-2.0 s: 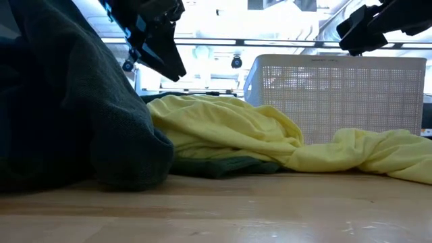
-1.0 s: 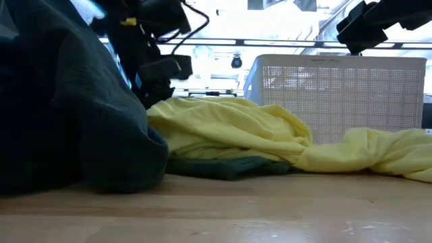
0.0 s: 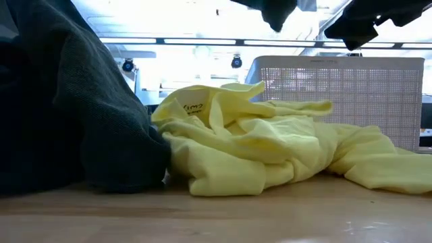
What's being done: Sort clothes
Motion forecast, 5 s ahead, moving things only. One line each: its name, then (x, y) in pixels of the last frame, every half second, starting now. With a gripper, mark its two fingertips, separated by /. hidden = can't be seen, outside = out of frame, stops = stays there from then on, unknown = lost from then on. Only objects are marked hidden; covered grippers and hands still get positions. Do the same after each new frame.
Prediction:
dark green garment: (270, 5) (300, 15) (287, 61) (288, 75) (290, 88) (291, 91) (293, 92) (295, 94) (306, 104) (314, 113) (314, 113)
robot's left gripper: outside outside (276, 34)/(282, 31) (279, 22)/(287, 15) (273, 52)/(280, 46) (279, 57)/(285, 44) (273, 71)/(279, 60) (279, 63)/(284, 53) (273, 42)/(277, 31) (241, 35)/(249, 30) (220, 3)/outside
robot's right gripper: (347, 17)/(328, 34) (369, 13)/(345, 31) (364, 12)/(340, 31) (363, 9)/(340, 29) (345, 15)/(328, 31) (333, 22)/(320, 36) outside (302, 19)/(304, 24) (298, 81)/(304, 81) (304, 56)/(309, 59) outside

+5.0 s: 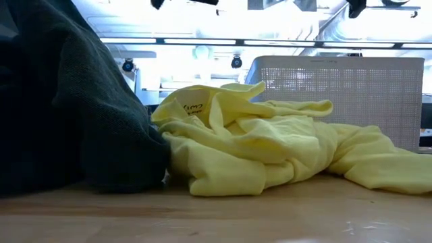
yellow shirt: (277, 144) (277, 144) (277, 144) (277, 145) (277, 145) (325, 84) (287, 19) (312, 53) (337, 88) (341, 107) (341, 109)
robot's left gripper: (220, 3)/outside outside (174, 6)/outside (169, 17)/(180, 6) (168, 17)/(179, 6) (168, 17)/(179, 6) (169, 18)/(180, 7) (169, 18)/(180, 6) (169, 18)/(180, 7) (171, 22)/(183, 11) (173, 23)/(184, 13)
robot's right gripper: outside outside (273, 63)/(251, 70) (276, 178)/(253, 167) (281, 175)/(275, 174) (298, 12)/(293, 16) outside outside (327, 62)/(328, 61) (331, 88)/(333, 86) (311, 45)/(314, 47)

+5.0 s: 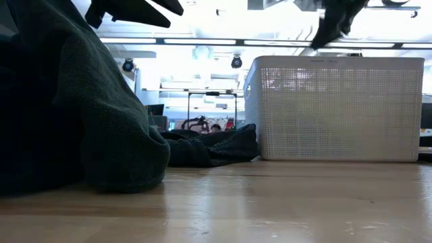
black drawstring garment: (201, 147) (201, 147) (203, 147) (205, 147) (201, 121) (195, 88) (189, 55) (227, 57) (264, 60) (289, 66) (295, 79)
robot's left gripper: (173, 23)/(184, 13) (189, 62)/(202, 56) (173, 117)/(186, 116) (158, 157)/(177, 160) (171, 169)/(178, 171) (180, 98)/(182, 98) outside outside outside (285, 50)/(288, 47) (275, 69)/(283, 64)
robot's right gripper: (311, 45)/(314, 47) outside/(332, 14) outside/(347, 19) (368, 2)/(345, 23) (364, 3)/(343, 24) (362, 3)/(342, 24) (361, 4)/(341, 24) (355, 6)/(338, 25) (355, 6)/(338, 25) (356, 7)/(339, 26) (349, 23)/(337, 38)

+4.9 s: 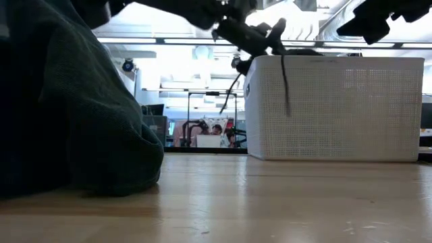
black drawstring garment: (294, 78) (296, 81) (296, 81) (303, 84) (315, 85) (323, 83) (321, 87) (320, 91) (323, 93) stops
robot's left gripper: (284, 69)/(291, 62) (250, 52)/(258, 52) (210, 17)/(220, 20) (202, 11)/(215, 13) (202, 15)/(214, 18) (203, 15)/(215, 17) (202, 17)/(214, 19) (198, 15)/(211, 17) (196, 16)/(208, 18) outside outside
robot's right gripper: (354, 17)/(338, 33) outside/(324, 9) (289, 1)/(288, 14) (283, 87)/(287, 90) (323, 131)/(326, 130) (299, 64)/(302, 70) (284, 93)/(288, 99) (304, 132)/(310, 132) (296, 48)/(300, 53) outside/(300, 10) (312, 30)/(302, 47)

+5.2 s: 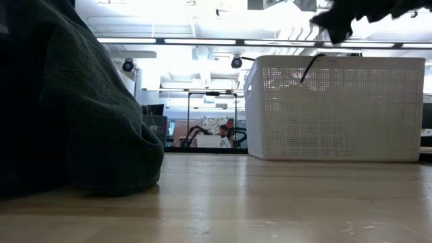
dark blue jeans: (65, 113) (72, 114) (109, 118) (182, 128) (224, 130) (219, 126) (194, 119) (148, 107) (157, 107) (206, 118) (206, 118)
robot's left gripper: (67, 29)/(72, 27) (24, 83)/(36, 84) (47, 162)/(63, 158) (175, 134)/(181, 129) (249, 24)/(249, 23) outside (91, 3)/(91, 3) outside (25, 99)/(28, 97) (57, 5)/(57, 5) (46, 64)/(48, 64)
robot's right gripper: (325, 0)/(309, 20) outside/(311, 10) outside/(311, 12) outside/(310, 14) (321, 3)/(307, 23) (326, 13)/(309, 33) outside/(305, 4) outside/(312, 13) (325, 51)/(303, 60) (267, 87)/(267, 97) (279, 113)/(280, 120)

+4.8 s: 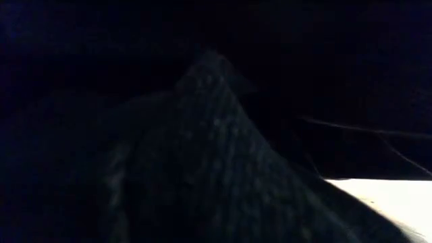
dark blue jeans: (206, 118) (206, 118) (206, 118) (206, 118) (206, 118) (205, 119) (204, 120) (203, 122) (206, 123) (211, 122) (216, 122)
robot's left gripper: (75, 24)/(75, 24) (23, 93)/(34, 96) (13, 139)/(31, 140) (12, 128)/(28, 130) (5, 140)/(21, 147) (56, 151)/(57, 151) (179, 74)/(180, 74) (205, 72)/(205, 72) (206, 74)/(206, 74) (189, 103)/(189, 103) (216, 76)/(217, 76)
robot's right gripper: (272, 115)/(275, 122) (280, 113)/(280, 119) (285, 114)/(284, 120) (292, 128)/(290, 135) (292, 123)/(288, 132) (300, 147)/(299, 155) (268, 131)/(268, 132) outside (210, 61)/(210, 61) (226, 83)/(226, 91) (310, 24)/(304, 33)

